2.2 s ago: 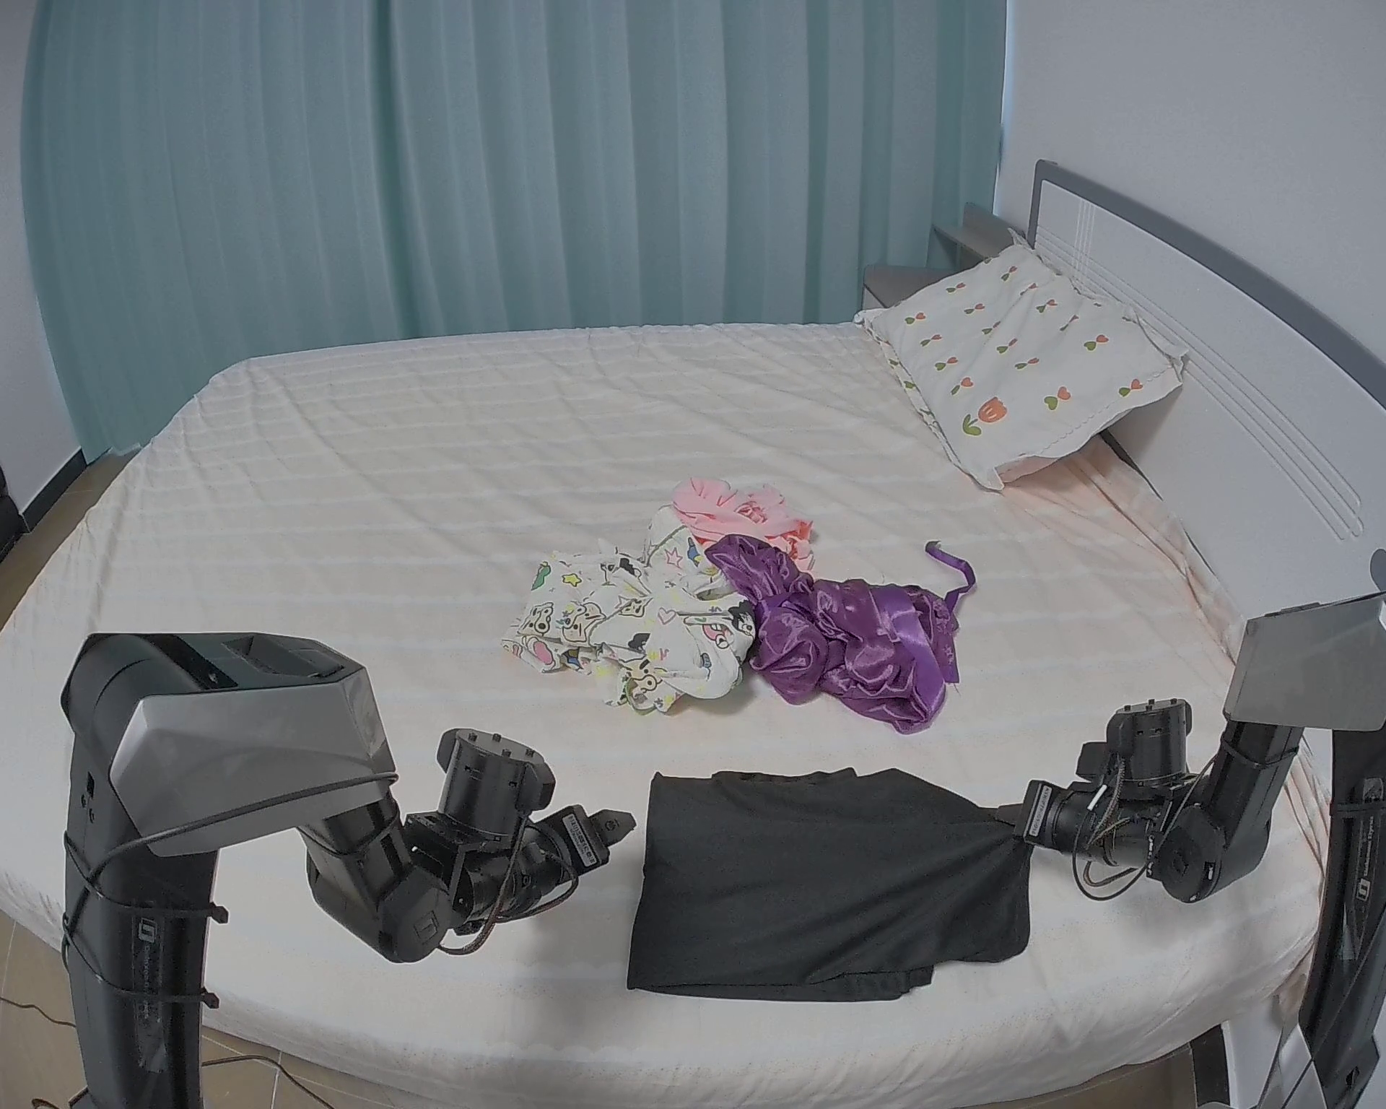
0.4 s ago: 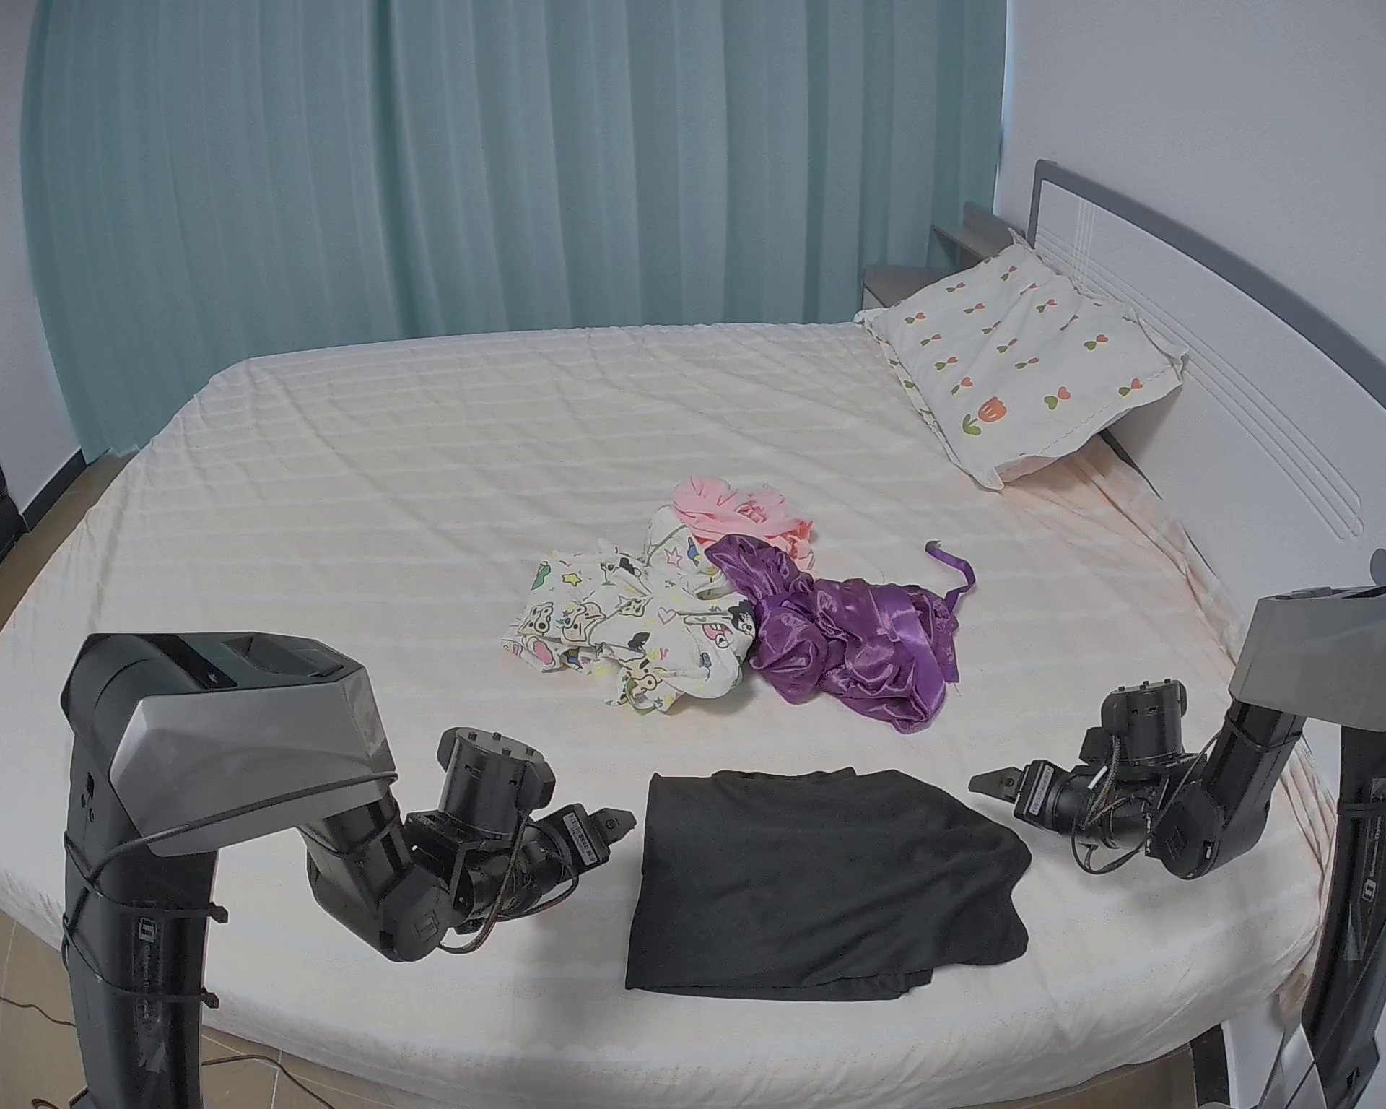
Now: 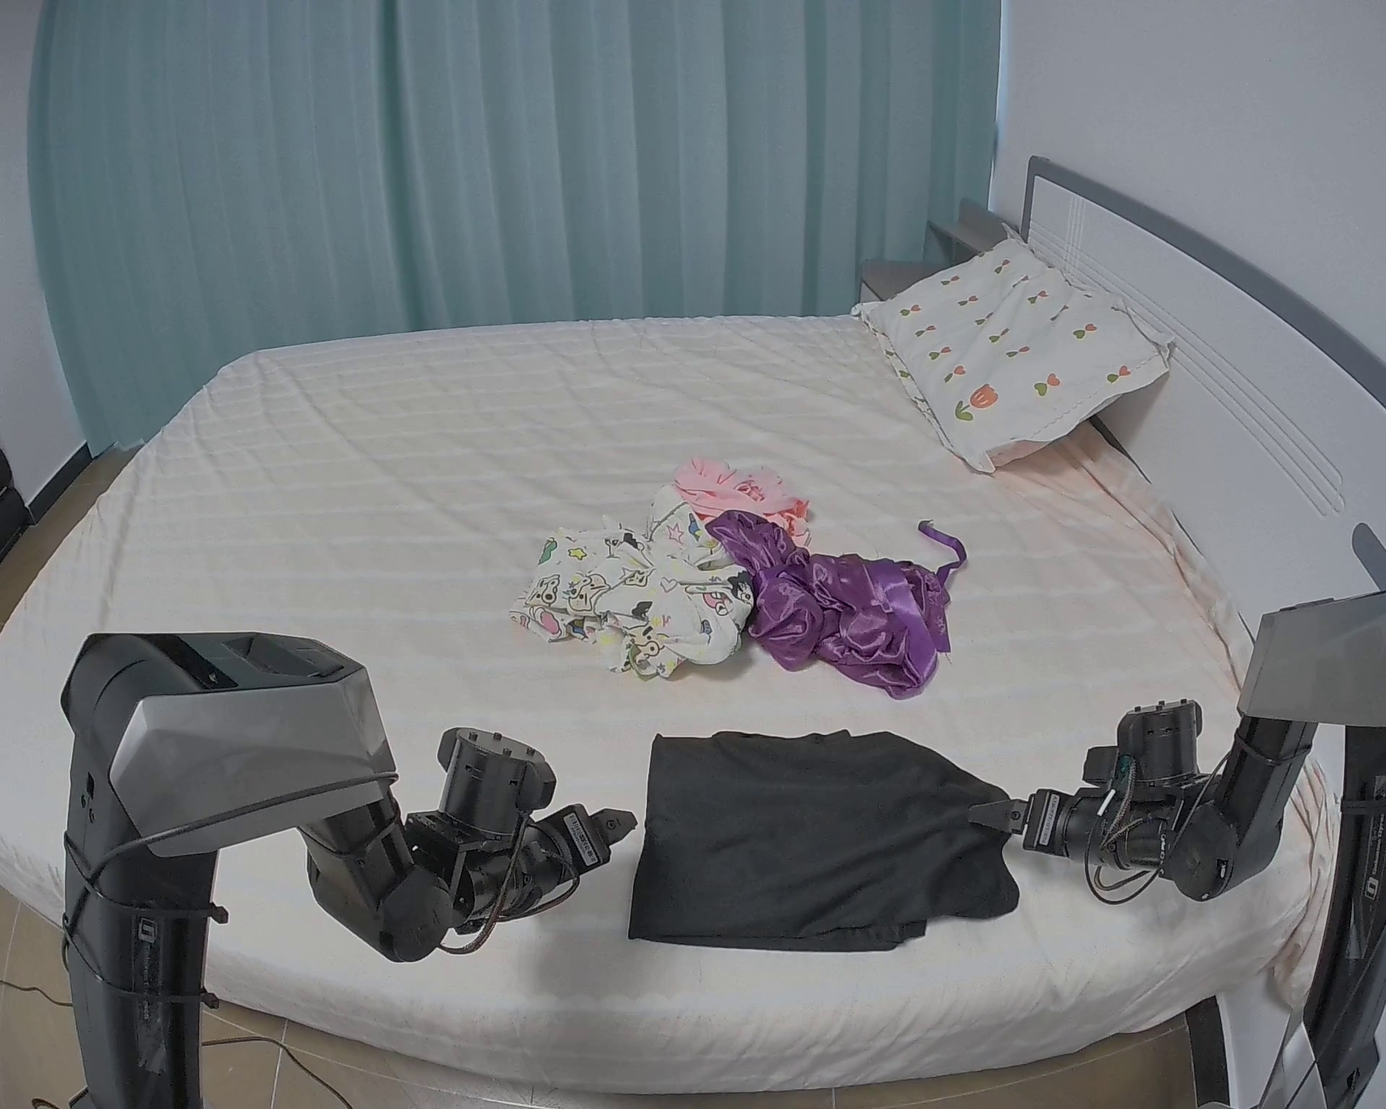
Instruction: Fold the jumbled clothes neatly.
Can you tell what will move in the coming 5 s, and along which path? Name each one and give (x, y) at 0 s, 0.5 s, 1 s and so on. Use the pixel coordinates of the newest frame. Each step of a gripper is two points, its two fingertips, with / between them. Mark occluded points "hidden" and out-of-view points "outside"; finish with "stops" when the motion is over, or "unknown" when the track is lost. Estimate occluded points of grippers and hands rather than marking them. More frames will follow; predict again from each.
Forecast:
black garment: (816, 840) (812, 799) stops
robot's left gripper: (544, 861)/(628, 820) (544, 860)/(628, 820) (544, 860)/(628, 819) (544, 859)/(628, 818) (544, 858)/(628, 817) (548, 840)/(628, 793) (547, 839)/(626, 792) (547, 838)/(625, 790) (516, 770)/(598, 717) (335, 685)/(421, 623) (146, 749)/(223, 700)
robot's right gripper: (974, 811)/(1039, 829) (948, 842)/(1014, 852) (986, 869)/(990, 870) (976, 867)/(1015, 869) (952, 760)/(1011, 794) (845, 699)/(904, 742) (853, 669)/(906, 714) (899, 638)/(948, 686) (985, 634)/(1038, 685) (1139, 620)/(1192, 657) (1248, 813)/(1295, 807)

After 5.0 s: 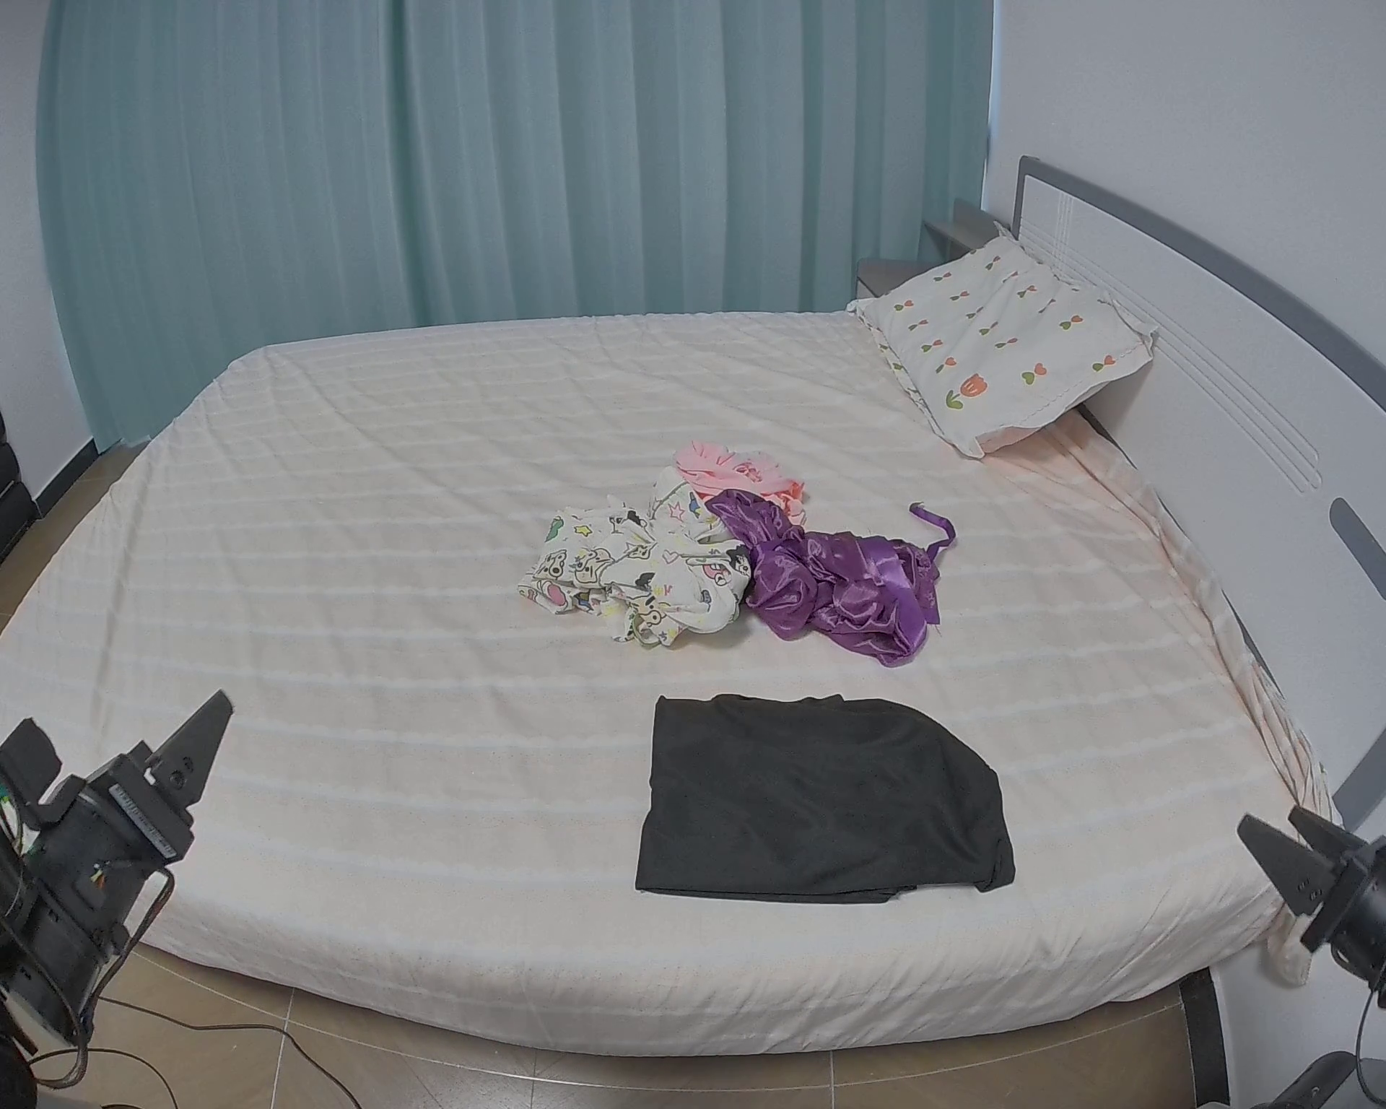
robot's left gripper: (146, 749)/(223, 700) (7, 830)/(84, 816) outside/(28, 869) outside/(79, 916) (63, 924)/(161, 974) stops
robot's right gripper: (1248, 813)/(1295, 807) (1279, 942)/(1340, 898) (1297, 940)/(1372, 888) stops

